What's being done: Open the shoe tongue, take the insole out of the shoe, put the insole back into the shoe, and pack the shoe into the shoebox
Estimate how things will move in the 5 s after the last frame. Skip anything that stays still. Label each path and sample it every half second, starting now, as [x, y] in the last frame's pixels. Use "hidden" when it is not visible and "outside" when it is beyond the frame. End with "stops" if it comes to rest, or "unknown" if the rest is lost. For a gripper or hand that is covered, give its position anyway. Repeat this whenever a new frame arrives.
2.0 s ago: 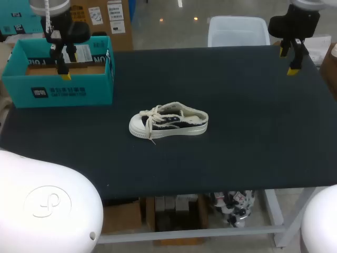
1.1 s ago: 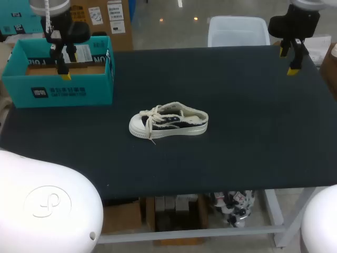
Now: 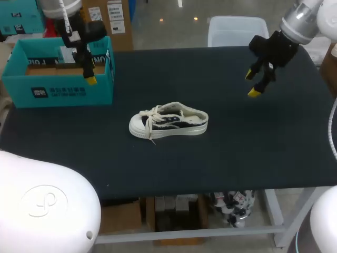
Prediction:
robot's left gripper: [92, 72] [95, 72] [111, 71] [128, 79] [132, 80] [145, 91] [149, 96] [153, 99] [155, 99] [166, 99] [171, 105]
robot's right gripper: [252, 84] [246, 93] [237, 94] [222, 106] [214, 113] [209, 116] [203, 120] [199, 122] stops

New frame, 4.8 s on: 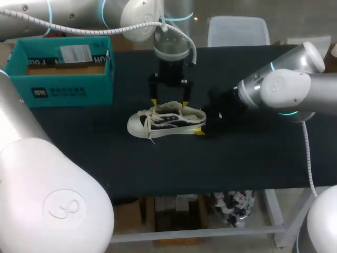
robot's left gripper: [169, 102] [173, 110] [174, 115] [174, 116] [165, 112] [149, 105] [134, 107] [141, 102] [155, 92] [161, 91] [166, 92]

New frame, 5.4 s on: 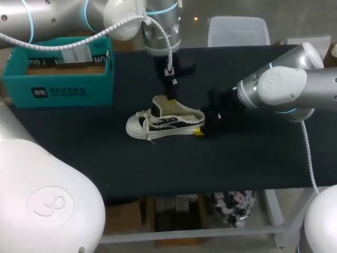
robot's left gripper: [172, 99] [173, 110] [171, 119] [171, 125] [171, 128] [171, 128] [171, 127] [171, 125] [171, 124] [172, 124] [172, 120]

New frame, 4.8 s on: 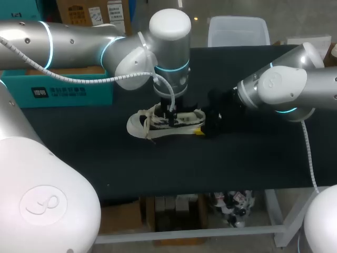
blue and white insole: [167, 122] [168, 120] [168, 120] [169, 119] [172, 116] [173, 111] [173, 104] [170, 98] [160, 92] [151, 86] [130, 88]
robot's left gripper: [172, 122] [172, 118] [172, 118] [178, 117] [182, 110] [178, 103] [177, 95] [173, 87] [164, 81] [149, 77] [124, 80]
robot's right gripper: [198, 123] [198, 122] [199, 122] [200, 122] [200, 122] [199, 123] [199, 123] [200, 123] [208, 110] [203, 93] [183, 91]

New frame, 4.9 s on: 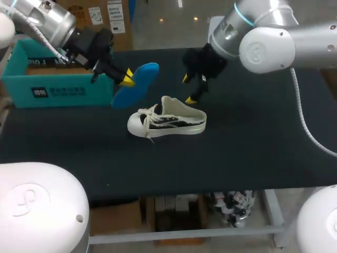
black and white canvas shoe: [166, 120] [166, 120] [166, 120] [167, 120] [171, 118] [176, 116] [178, 117] [176, 122] stops
blue and white insole: [135, 86] [115, 93] [102, 99] [98, 102] [101, 103] [109, 99] [111, 96] [112, 96] [118, 99] [130, 111] [148, 117]
robot's left gripper: [131, 79] [109, 85] [98, 93] [93, 96] [97, 98] [106, 94] [106, 89] [105, 89] [113, 92] [124, 106] [142, 112]
robot's right gripper: [188, 90] [177, 96] [171, 103] [169, 105] [175, 103] [184, 101] [189, 104] [184, 110] [187, 110] [200, 105] [204, 103]

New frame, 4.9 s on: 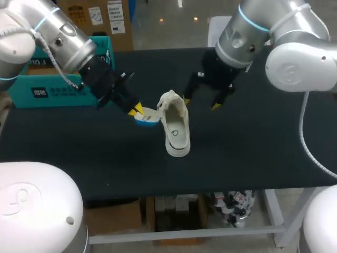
blue and white insole: [147, 116] [155, 121] [162, 126] [168, 132] [169, 134] [170, 134] [170, 135] [170, 135] [170, 135] [170, 138] [170, 140]
robot's left gripper: [140, 111] [146, 113] [151, 115] [160, 128] [159, 132] [162, 131] [160, 132] [160, 133] [159, 130] [158, 132] [159, 126]
robot's right gripper: [201, 103] [213, 107] [211, 110] [206, 116] [200, 122] [191, 128] [185, 131] [181, 131] stops

